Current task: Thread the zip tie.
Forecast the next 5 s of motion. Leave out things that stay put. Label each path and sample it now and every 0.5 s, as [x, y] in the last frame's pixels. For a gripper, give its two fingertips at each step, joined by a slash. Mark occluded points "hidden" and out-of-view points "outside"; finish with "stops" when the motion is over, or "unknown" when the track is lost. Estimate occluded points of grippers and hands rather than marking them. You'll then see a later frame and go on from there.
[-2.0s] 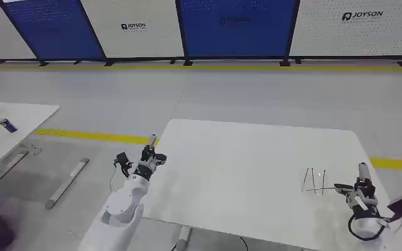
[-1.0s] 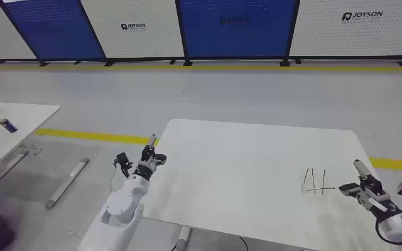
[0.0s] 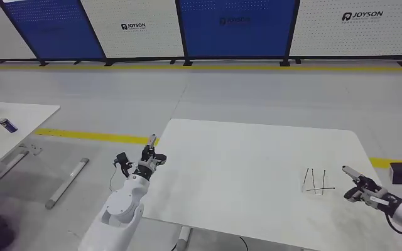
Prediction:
black zip tie: [320, 189] [320, 189] [320, 189] [320, 189] [320, 189] [320, 189] [320, 189] [320, 189] [320, 189] [319, 187] [311, 174]
robot's right gripper: [344, 167]/[347, 192] [337, 165]/[346, 193] [335, 165]/[347, 192] [329, 173]/[349, 194] [325, 175]/[339, 192] [323, 176]/[338, 194] [325, 178]/[336, 194] [327, 182]/[333, 192] [329, 184]/[332, 190] [332, 185]/[332, 185] [343, 170]/[342, 170]

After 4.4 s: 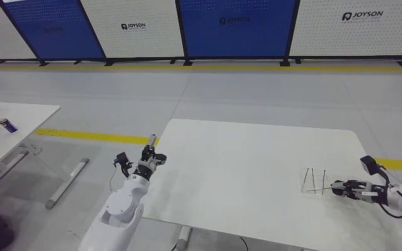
black zip tie: [320, 190] [312, 177] [304, 164] [293, 158] [271, 161] [258, 163] [252, 164] [247, 165] [242, 166] stops
robot's left gripper: [162, 154]/[154, 133] [162, 154]/[154, 133] [162, 154]/[153, 133] [186, 166]/[186, 148] [196, 168]/[199, 151] [217, 176]/[223, 160] [233, 172]/[235, 153] [239, 171]/[237, 151] [240, 170]/[240, 151] [241, 170]/[239, 151] [241, 167]/[240, 149]
robot's right gripper: [331, 186]/[331, 186] [342, 171]/[342, 172] [339, 169]/[338, 169] [297, 157]/[296, 158] [285, 158]/[284, 158] [270, 162]/[270, 162] [254, 164]/[254, 164] stops

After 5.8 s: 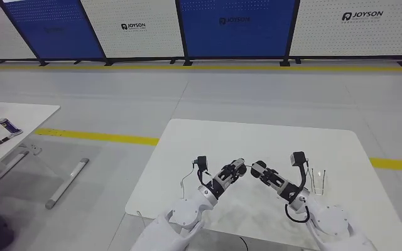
robot's left gripper: [244, 160]/[244, 158] [245, 164]/[245, 159] [245, 162]/[245, 162] [245, 164]/[245, 163] [244, 169]/[244, 169] [244, 169]/[244, 169] [244, 170]/[244, 169] [244, 170]/[244, 169] [243, 166]/[243, 166] [241, 151]/[241, 150] [235, 160]/[235, 160]
robot's right gripper: [252, 165]/[252, 165] [252, 165]/[252, 165] [252, 165]/[252, 165] [252, 164]/[253, 169] [267, 160]/[268, 171] [271, 160]/[276, 170] [278, 164]/[286, 174] [284, 179]/[309, 180] stops

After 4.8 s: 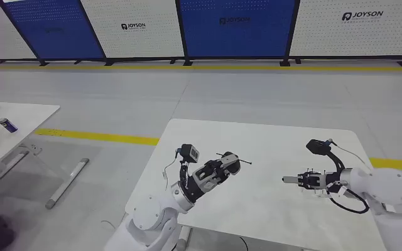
black zip tie: [234, 158] [239, 166] [243, 174] [246, 178] [243, 176] [242, 175] [238, 177] stops
robot's left gripper: [238, 155]/[238, 155] [231, 165]/[231, 165] [251, 169]/[250, 168] [252, 175]/[252, 175] [248, 173]/[248, 172] [247, 172]/[247, 172] [243, 174]/[243, 174] stops
robot's right gripper: [283, 180]/[309, 181] [283, 180]/[309, 181] [283, 180]/[309, 181] [283, 180]/[309, 181] [283, 180]/[309, 181] [283, 180]/[309, 181] [283, 180]/[309, 181] [306, 173]/[339, 174] [309, 174]/[346, 169] [298, 176]/[332, 174] [297, 172]/[331, 176]

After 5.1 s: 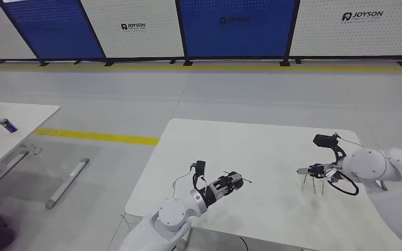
black zip tie: [238, 177] [238, 177] [238, 177] [238, 177] [238, 177] [238, 177] [238, 177] [238, 177] [238, 177] [238, 177] [239, 167]
black zip tie: [313, 181] [313, 181] [313, 181] [313, 181] [313, 181] [313, 181] [313, 180] [314, 177] [316, 171] [319, 164] [293, 153]
robot's left gripper: [242, 174]/[242, 174] [242, 174]/[242, 174] [242, 174]/[242, 174] [242, 174]/[242, 174] [242, 174]/[242, 174] [242, 174]/[242, 174] [242, 174]/[242, 174] [242, 174]/[242, 174] [242, 174]/[242, 174] [242, 174]/[242, 174] [243, 164]/[243, 163]
robot's right gripper: [297, 172]/[331, 176] [305, 176]/[326, 180] [307, 178]/[324, 182] [306, 179]/[322, 183] [306, 180]/[318, 182] [308, 181]/[316, 183] [309, 182]/[314, 183] [312, 179]/[312, 179] [317, 162]/[318, 162] [315, 164]/[315, 164] [290, 152]/[290, 152]

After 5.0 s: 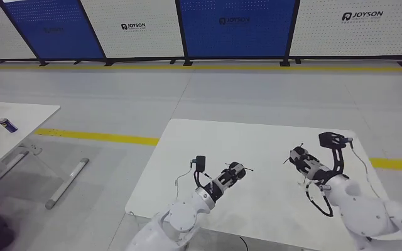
black zip tie: [293, 153] [291, 154] [291, 154] [291, 154] [281, 154] [274, 156] [270, 158] [268, 160] [267, 160] stops
robot's right gripper: [290, 152]/[290, 152] [288, 152]/[288, 152] [288, 152]/[288, 152] [288, 152]/[288, 152] [274, 154]/[275, 154] [274, 153]/[275, 153] [265, 155]/[266, 155] [264, 157]/[265, 157] stops

